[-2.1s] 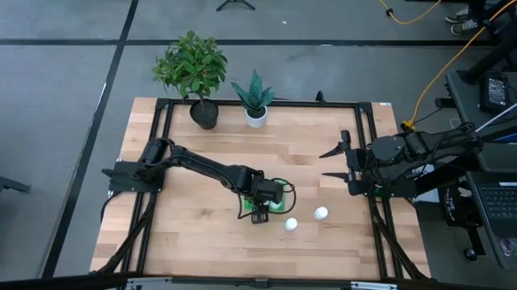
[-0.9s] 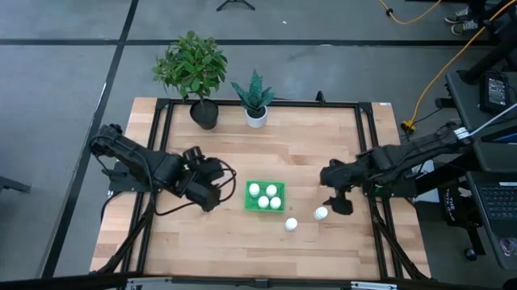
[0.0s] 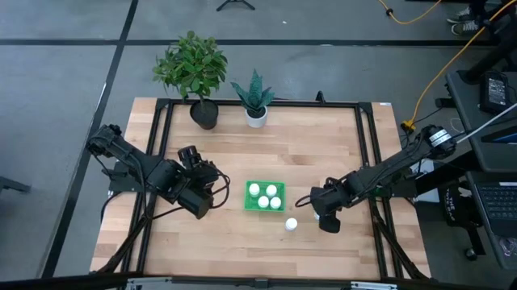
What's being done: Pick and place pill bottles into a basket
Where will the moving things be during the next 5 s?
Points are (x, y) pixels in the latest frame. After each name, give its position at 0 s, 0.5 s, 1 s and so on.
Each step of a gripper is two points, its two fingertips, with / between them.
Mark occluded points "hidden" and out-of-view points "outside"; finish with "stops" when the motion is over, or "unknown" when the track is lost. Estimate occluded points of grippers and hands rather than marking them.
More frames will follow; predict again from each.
white pill bottle: (321, 213) hidden hidden hidden (301, 201) (286, 194) (266, 197) (254, 197) hidden (254, 200) (254, 200)
robot's left gripper: (208, 164)/(214, 183) (209, 163)/(215, 182) (210, 164)/(216, 183) (210, 164)/(216, 183) (210, 164)/(216, 183) (212, 162)/(219, 180) (208, 157)/(216, 175) (204, 148)/(213, 166) stops
robot's right gripper: (321, 220)/(323, 202) (320, 221)/(322, 203) (321, 223)/(323, 209) (319, 222)/(319, 213) (311, 210)/(311, 201) (286, 198)/(285, 188) (261, 202)/(258, 192) (257, 201)/(254, 192) (258, 201)/(256, 192) (257, 203)/(254, 194) (255, 205)/(253, 196)

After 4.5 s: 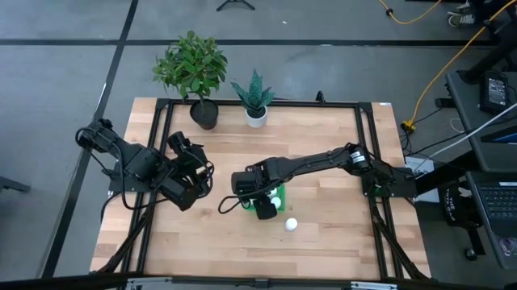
robot's left gripper: (204, 147)/(213, 165) (204, 147)/(213, 165) (204, 147)/(213, 165) (204, 147)/(213, 165) (204, 147)/(213, 165) (204, 147)/(213, 165) (217, 156)/(222, 175) (266, 171)/(264, 194) (286, 184)/(282, 205) (288, 204)/(280, 225) (289, 215)/(280, 236)
robot's right gripper: (257, 204)/(254, 194) (255, 205)/(253, 196) (258, 206)/(255, 196) (257, 206)/(254, 196) (257, 207)/(254, 195) (250, 193)/(247, 180) (290, 153)/(293, 140) (325, 166)/(326, 154) (331, 161)/(332, 148) stops

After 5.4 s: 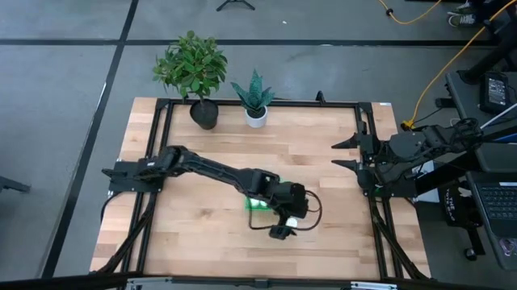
white pill bottle: (291, 224) (291, 224) (291, 224) (291, 224) (292, 223) (293, 216) (293, 201) (292, 191) (291, 187) (291, 180) (291, 181)
robot's left gripper: (303, 214)/(296, 235) (302, 215)/(297, 235) (300, 212)/(296, 232) (295, 216)/(293, 233) (294, 220)/(293, 229) (301, 214)/(300, 224) (300, 196)/(299, 206) (292, 183)/(292, 193) (291, 183)/(291, 192) (292, 175)/(292, 185) (297, 171)/(297, 181)
robot's right gripper: (331, 161)/(332, 148) (334, 165)/(333, 151) (336, 164)/(335, 150) (337, 163)/(336, 150) (337, 163)/(336, 150) (337, 164)/(337, 150) (340, 162)/(339, 148) (345, 160)/(344, 146) (346, 159)/(345, 145) (342, 162)/(341, 149) (341, 162)/(340, 148)

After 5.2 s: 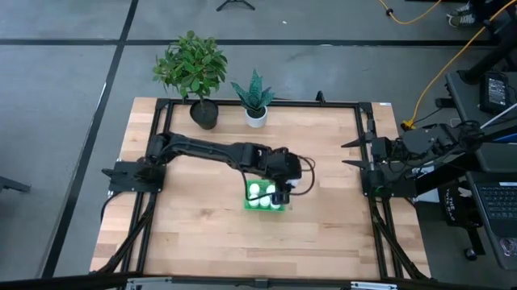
white pill bottle: (292, 182) (284, 192) (283, 190) (281, 189) stops
robot's left gripper: (295, 176)/(295, 186) (285, 187)/(285, 196) (286, 186)/(285, 196) (283, 184)/(282, 193) (281, 183)/(280, 193) (281, 183)/(280, 192) (284, 184)/(283, 193) (282, 183)/(281, 193) (282, 183)/(282, 193) (288, 173)/(289, 189) (253, 117)/(259, 139)

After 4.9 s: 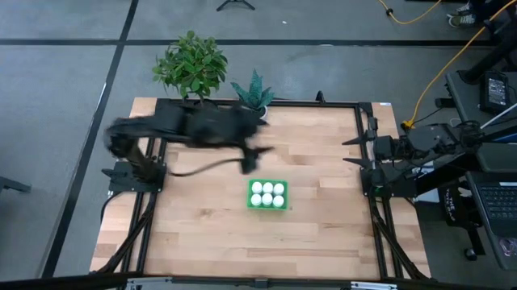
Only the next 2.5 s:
robot's left gripper: (271, 126)/(277, 148) (187, 94)/(198, 114) (165, 121)/(178, 127) (205, 159)/(211, 170) (214, 153)/(216, 164) (207, 139)/(214, 146)
robot's right gripper: (342, 159)/(342, 145) (367, 146)/(366, 133) (338, 161)/(338, 150) (329, 154)/(332, 145) stops

